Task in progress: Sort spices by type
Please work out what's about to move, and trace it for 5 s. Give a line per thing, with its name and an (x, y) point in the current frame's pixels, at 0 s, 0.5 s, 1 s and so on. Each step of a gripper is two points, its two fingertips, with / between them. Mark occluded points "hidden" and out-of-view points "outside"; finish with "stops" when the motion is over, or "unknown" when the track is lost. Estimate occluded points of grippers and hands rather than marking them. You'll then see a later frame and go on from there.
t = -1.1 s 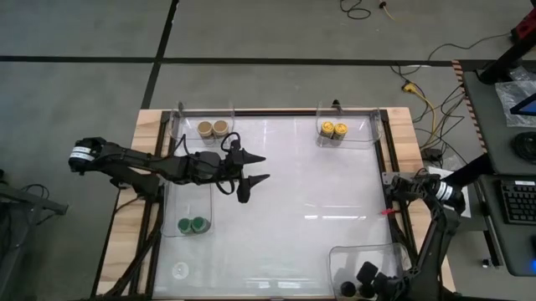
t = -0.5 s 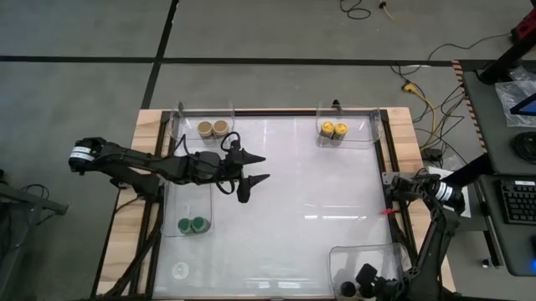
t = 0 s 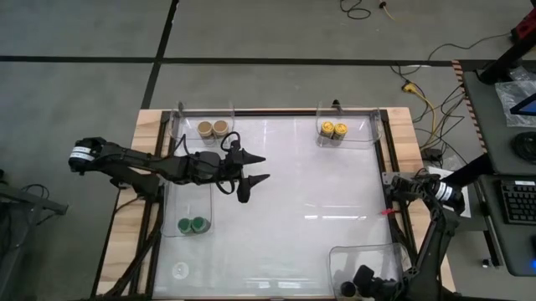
robot's left gripper: (266, 160)/(270, 174) (266, 160)/(270, 174) (266, 160)/(270, 174) (266, 160)/(270, 174) (266, 160)/(270, 174) (268, 166)/(270, 181) (267, 166)/(270, 181) (263, 165)/(265, 180) (256, 149)/(258, 163) (226, 144)/(229, 158) (212, 157)/(212, 170)
robot's right gripper: (380, 297)/(378, 296) (379, 297)/(378, 296) (383, 290)/(382, 289) (378, 288)/(377, 287) (376, 289)/(375, 288) (374, 289)/(373, 288) (372, 269)/(371, 268) (345, 230)/(344, 229) (327, 177)/(327, 176) (339, 164)/(339, 163) (345, 169)/(345, 169)

